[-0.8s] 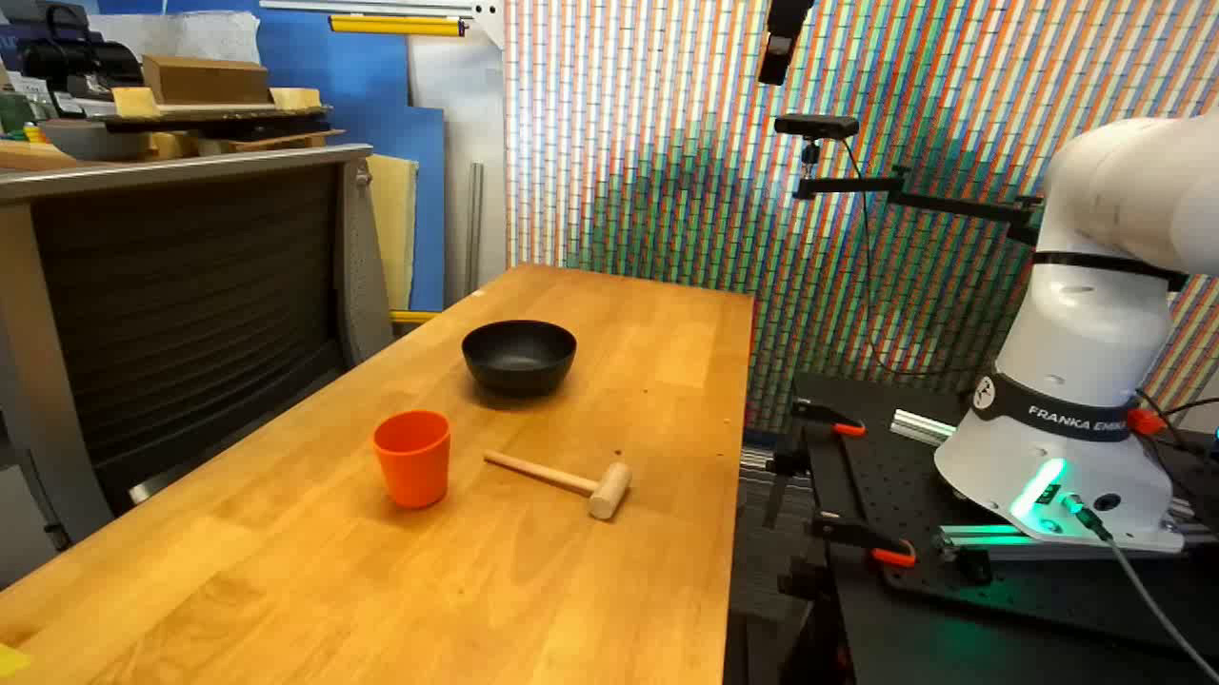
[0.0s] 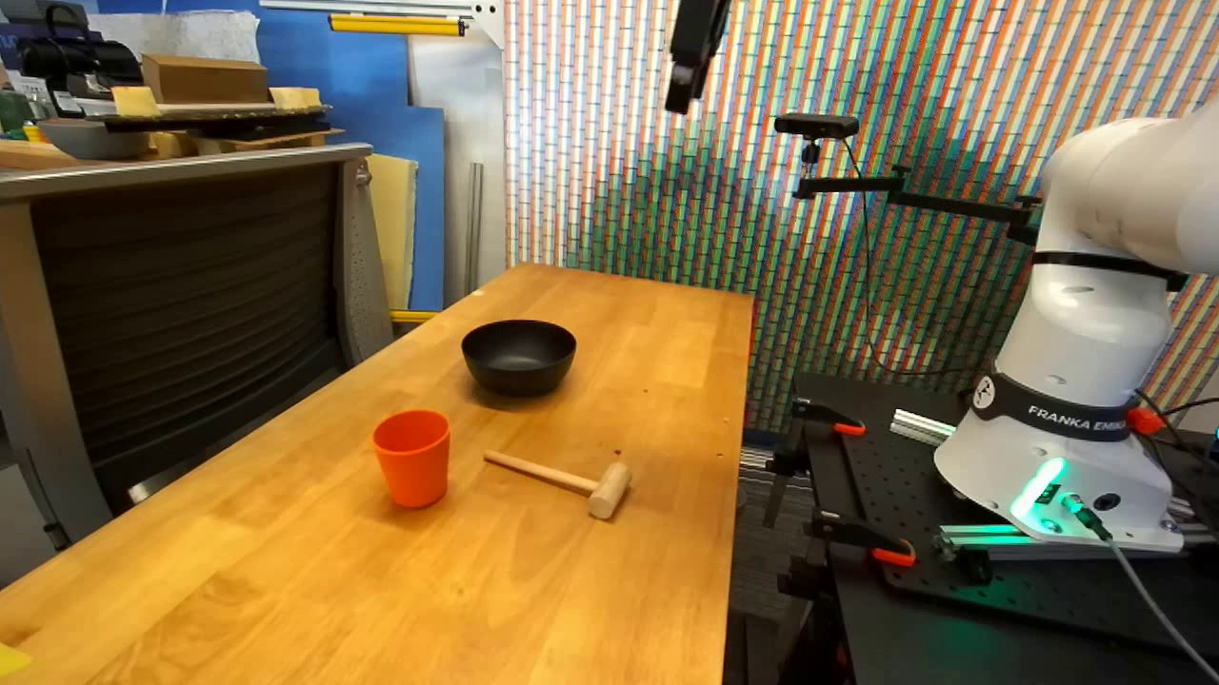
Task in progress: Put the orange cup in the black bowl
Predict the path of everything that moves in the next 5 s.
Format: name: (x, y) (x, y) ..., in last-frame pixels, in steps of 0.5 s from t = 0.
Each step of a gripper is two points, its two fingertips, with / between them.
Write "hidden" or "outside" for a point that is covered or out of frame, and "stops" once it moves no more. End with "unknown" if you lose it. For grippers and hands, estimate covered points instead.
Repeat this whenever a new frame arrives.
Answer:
gripper: (689, 97)/(675, 113) (544, 236)/(526, 250) (456, 341)/(430, 371) (429, 404)/(403, 437) (419, 421)/(409, 433) (409, 403)/(405, 407) (425, 313)/(420, 315) (452, 310)/(445, 314) (435, 354)/(401, 379) (439, 382)/(398, 425) (431, 405)/(396, 452)

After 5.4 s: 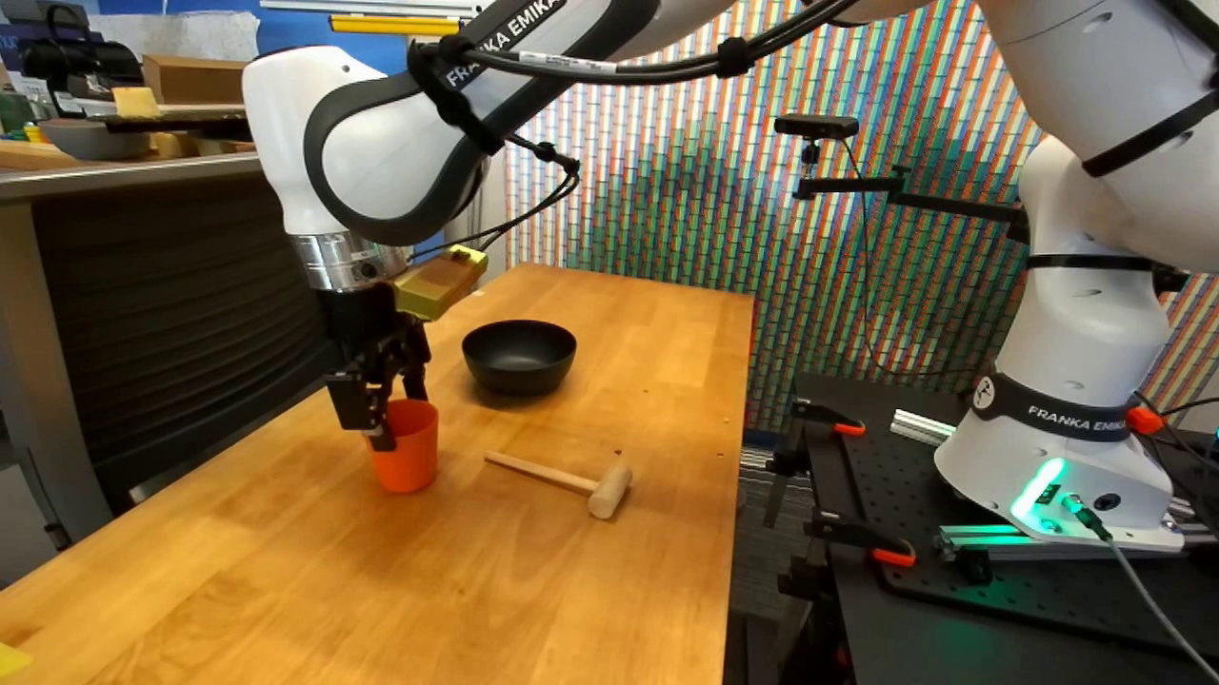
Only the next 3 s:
orange cup: (402, 445) (407, 422) (457, 304) (500, 324) (537, 342) stops
gripper: (419, 405)/(388, 447) (420, 387)/(391, 422) (478, 277)/(439, 298) (549, 300)/(511, 317) (556, 321)/(517, 339) (553, 298)/(508, 317) (572, 222)/(530, 241)

